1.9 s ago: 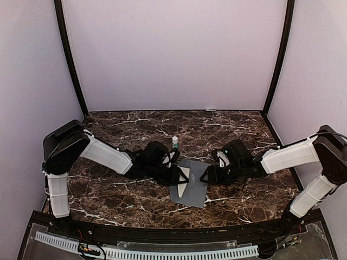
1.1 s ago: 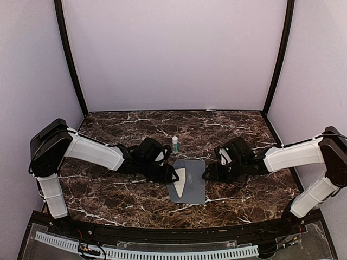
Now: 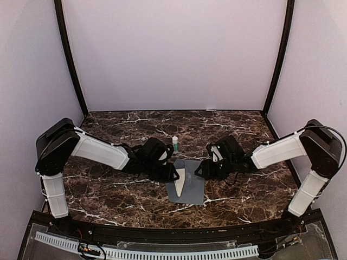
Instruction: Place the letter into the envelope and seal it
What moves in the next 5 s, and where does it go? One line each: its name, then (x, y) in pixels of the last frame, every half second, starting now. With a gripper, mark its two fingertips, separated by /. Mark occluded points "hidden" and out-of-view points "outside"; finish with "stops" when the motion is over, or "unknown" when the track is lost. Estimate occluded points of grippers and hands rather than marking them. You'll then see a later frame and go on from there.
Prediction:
robot's left gripper: (174, 178)/(178, 178) (177, 176)/(180, 176) (180, 176)/(182, 176) (179, 175)/(183, 175) (176, 180)/(181, 181) (176, 186)/(181, 186) (179, 187)/(184, 186) (177, 184)/(183, 184) (137, 128)/(151, 128) (98, 117)/(112, 113) (96, 116)/(110, 113)
robot's right gripper: (195, 173)/(205, 175) (194, 172)/(203, 174) (192, 171)/(202, 173) (192, 171)/(202, 173) (199, 178)/(210, 180) (198, 184)/(208, 186) (193, 186)/(203, 187) (193, 185)/(204, 186) (188, 151)/(205, 151) (168, 140)/(184, 139) (173, 137)/(183, 136)

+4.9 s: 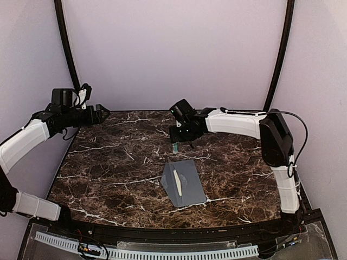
green and white glue stick: (175, 145) (175, 145) (173, 145) (174, 144) (175, 145) (175, 147) (175, 148) (175, 150) (173, 153) (147, 128) (132, 113)
white glue cap: hidden hidden hidden (177, 136) (180, 135) (182, 137) (183, 139) (184, 141) (199, 128) (204, 173) (203, 209)
robot's left gripper: (95, 115)/(110, 113) (96, 116)/(110, 114) (97, 116)/(111, 114) (111, 120)/(122, 120) (157, 132)/(164, 142) (176, 149)/(179, 155) (177, 151)/(178, 154) (177, 152)/(179, 155) (178, 155)/(179, 158) (146, 127)/(149, 128) (137, 113)/(140, 114)
robot's right gripper: (172, 138)/(184, 136) (171, 138)/(181, 137) (172, 139)/(177, 138) (172, 138)/(177, 138) (176, 131)/(179, 131) (174, 139)/(176, 139) (173, 141)/(178, 141) (176, 141)/(179, 142) (192, 128)/(194, 129) (198, 163)/(200, 162) (197, 211)/(200, 209)

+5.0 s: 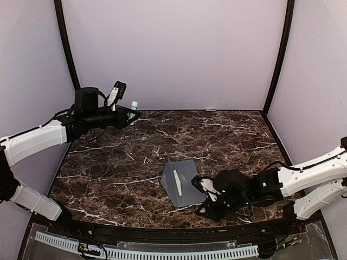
green and white glue stick: (132, 113) (133, 115) (135, 116) (158, 125) (170, 133) (177, 136) (180, 134) (181, 133) (181, 133) (177, 132) (171, 136)
robot's left gripper: (137, 113)/(140, 114) (137, 116)/(140, 117) (140, 117)/(143, 118) (167, 126)/(168, 129) (181, 135)/(181, 138) (185, 137)/(184, 141) (182, 148)/(181, 155) (180, 148)/(179, 152) (180, 148)/(179, 150) (176, 142)/(178, 144) (170, 148)/(173, 150)
robot's right gripper: (197, 212)/(200, 209) (195, 217)/(199, 213) (189, 216)/(201, 204) (187, 153)/(199, 148) (176, 123)/(178, 118) (173, 127)/(174, 125) (180, 120)/(180, 119) (180, 123)/(181, 122) (180, 123)/(181, 122) (174, 121)/(177, 121) (167, 131)/(175, 131)

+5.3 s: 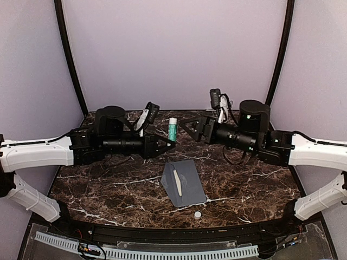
green and white glue stick: (172, 132) (175, 139) (177, 143) (171, 136) (173, 135) (179, 136) (179, 139) (178, 140) (167, 137) (170, 140) (172, 144)
robot's left gripper: (172, 143)/(174, 145) (177, 152)/(176, 154) (178, 157)/(176, 159) (171, 144)/(173, 145) (166, 152)/(170, 154) (179, 148)/(179, 150) (180, 156)/(178, 158) (178, 150)/(179, 151) (166, 149)/(169, 150) (170, 149)/(171, 151) (172, 158)/(170, 161)
robot's right gripper: (180, 123)/(192, 125) (182, 132)/(180, 127) (175, 137)/(174, 135) (167, 127)/(169, 127) (165, 139)/(171, 140) (180, 139)/(182, 135) (181, 139)/(178, 136) (175, 136)/(176, 135) (164, 135)/(168, 136) (172, 138)/(180, 134) (172, 145)/(170, 140)

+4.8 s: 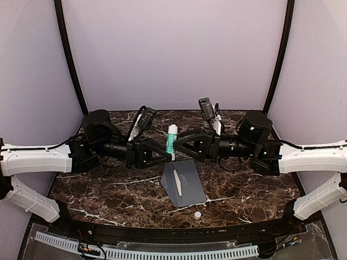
green and white glue stick: (172, 142) (172, 146) (168, 143) (163, 139) (163, 139) (163, 141) (164, 142) (156, 134) (154, 137) (157, 138) (161, 139)
robot's left gripper: (172, 155)/(171, 158) (172, 161)/(170, 163) (168, 148)/(170, 149) (161, 150)/(164, 151) (164, 147)/(164, 149) (165, 156)/(162, 158) (166, 155)/(164, 157) (153, 145)/(156, 146) (153, 145)/(156, 147) (160, 150)/(159, 152) (162, 156)/(160, 158)
robot's right gripper: (174, 144)/(173, 139) (170, 143)/(169, 141) (165, 132)/(167, 131) (159, 136)/(167, 136) (178, 132)/(183, 127) (166, 143)/(164, 138) (160, 140)/(160, 138) (152, 132)/(157, 132) (158, 140)/(170, 140) (166, 135)/(169, 131) (158, 143)/(158, 141)

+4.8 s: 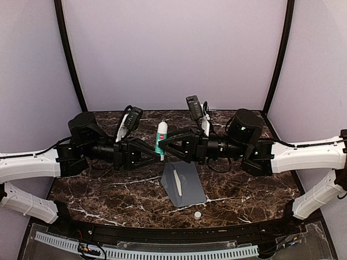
green and white glue stick: (161, 141) (160, 136) (156, 138) (163, 144) (171, 151) (173, 157) (173, 159) (173, 155) (168, 132) (165, 119) (164, 115)
robot's left gripper: (162, 155)/(160, 157) (160, 148)/(160, 150) (156, 149)/(159, 150) (155, 143)/(160, 149) (170, 143)/(172, 147) (174, 145)/(174, 147) (175, 148)/(175, 149) (176, 146)/(175, 147) (164, 114)/(165, 114) (157, 104)/(158, 104) (158, 102)/(158, 102)
robot's right gripper: (159, 144)/(159, 139) (156, 136)/(157, 135) (153, 138)/(158, 137) (173, 137)/(176, 135) (171, 152)/(172, 149) (169, 159)/(171, 157) (169, 159)/(171, 156) (171, 158)/(173, 154) (184, 138)/(187, 138) (171, 120)/(171, 125) (165, 114)/(165, 118)

